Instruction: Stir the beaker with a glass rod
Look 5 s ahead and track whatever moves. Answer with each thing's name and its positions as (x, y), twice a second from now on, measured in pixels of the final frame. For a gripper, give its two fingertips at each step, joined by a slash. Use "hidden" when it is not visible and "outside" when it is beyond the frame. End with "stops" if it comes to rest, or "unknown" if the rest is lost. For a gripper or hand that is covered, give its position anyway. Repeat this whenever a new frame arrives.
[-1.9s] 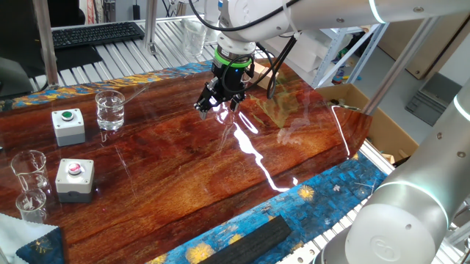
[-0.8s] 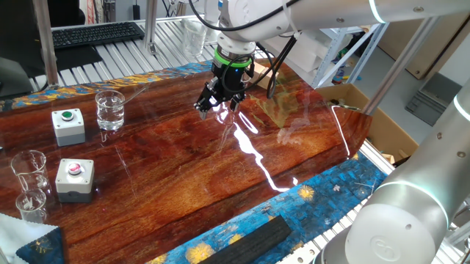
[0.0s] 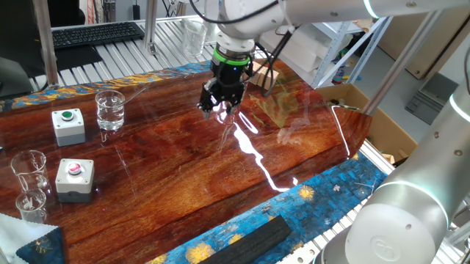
gripper: (205, 119)/(227, 115) (211, 119)/(220, 118) (214, 119)/(214, 119) (208, 121)/(208, 121) (204, 124)/(204, 124) (200, 126)/(200, 126) (198, 127)/(198, 127) (194, 129)/(194, 129) (188, 132)/(188, 132) (183, 135)/(183, 135) (181, 135)/(181, 135)

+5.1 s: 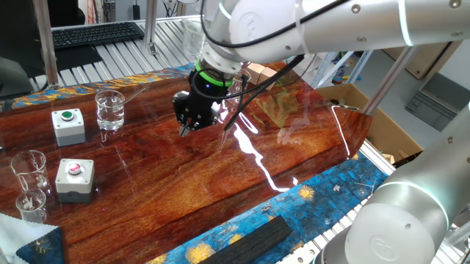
gripper: (180, 134)/(180, 134) (180, 134)/(180, 134) (181, 135)/(181, 135) (180, 134)/(180, 134) (180, 134)/(180, 134) (180, 134)/(180, 134) (181, 134)/(181, 134) (181, 134)/(181, 134) (180, 134)/(180, 134) (176, 131)/(176, 131) (168, 126)/(175, 130)

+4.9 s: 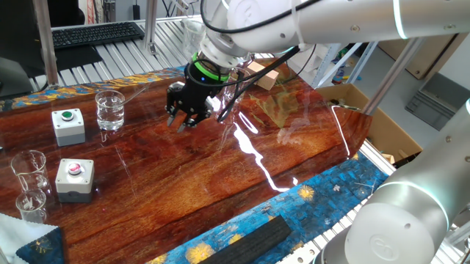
gripper: (168, 126)/(175, 130) (162, 120)/(168, 124) (153, 115)/(161, 121) (145, 108)/(157, 118) (139, 102)/(151, 112) (137, 101)/(149, 111) (135, 97)/(146, 108) (136, 98)/(147, 108) (136, 98)/(146, 108) (140, 103)/(141, 103) (141, 103)/(141, 103)

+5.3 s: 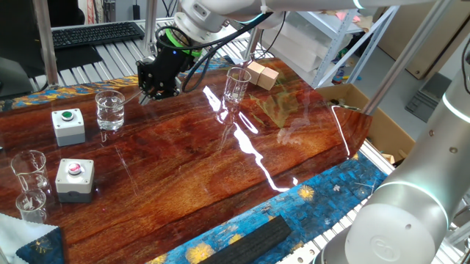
gripper: (141, 103)/(141, 103) (141, 103)/(141, 103) (137, 99)/(138, 101) (130, 93)/(140, 103) (122, 87)/(138, 103) (122, 86)/(139, 101) (126, 86)/(136, 97) (126, 87)/(137, 97) (127, 87)/(138, 97) (128, 89)/(135, 95) (129, 90)/(134, 95)

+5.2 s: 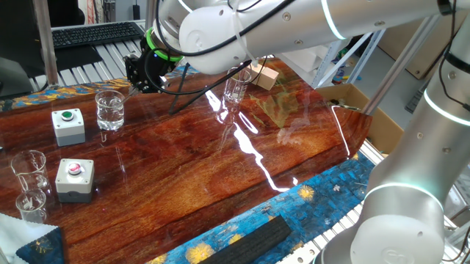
gripper: (130, 91)/(133, 93) (132, 92)/(132, 92) (131, 92)/(131, 92) (126, 86)/(137, 98) (124, 85)/(138, 100) (124, 89)/(134, 100) (124, 89)/(134, 100) (123, 90)/(132, 101) (122, 91)/(131, 101) (125, 92)/(129, 96) (121, 83)/(123, 85)

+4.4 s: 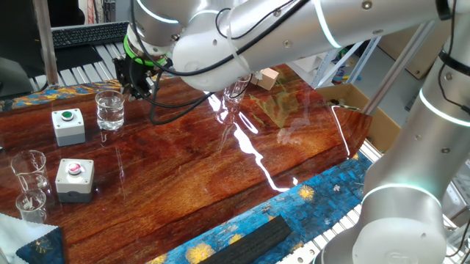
glass stirring rod: (120, 100) (118, 95) (115, 90) (111, 78) (110, 76) (111, 77) (112, 78) (112, 77) stops
gripper: (124, 93)/(129, 98) (121, 87)/(124, 90) (117, 74)/(119, 75) (112, 61)/(114, 63) (110, 59)/(112, 60) (109, 55)/(111, 56) (111, 56)/(113, 57) (110, 56)/(112, 57) (111, 57)/(113, 58) (110, 54)/(112, 55) (108, 54)/(110, 55)

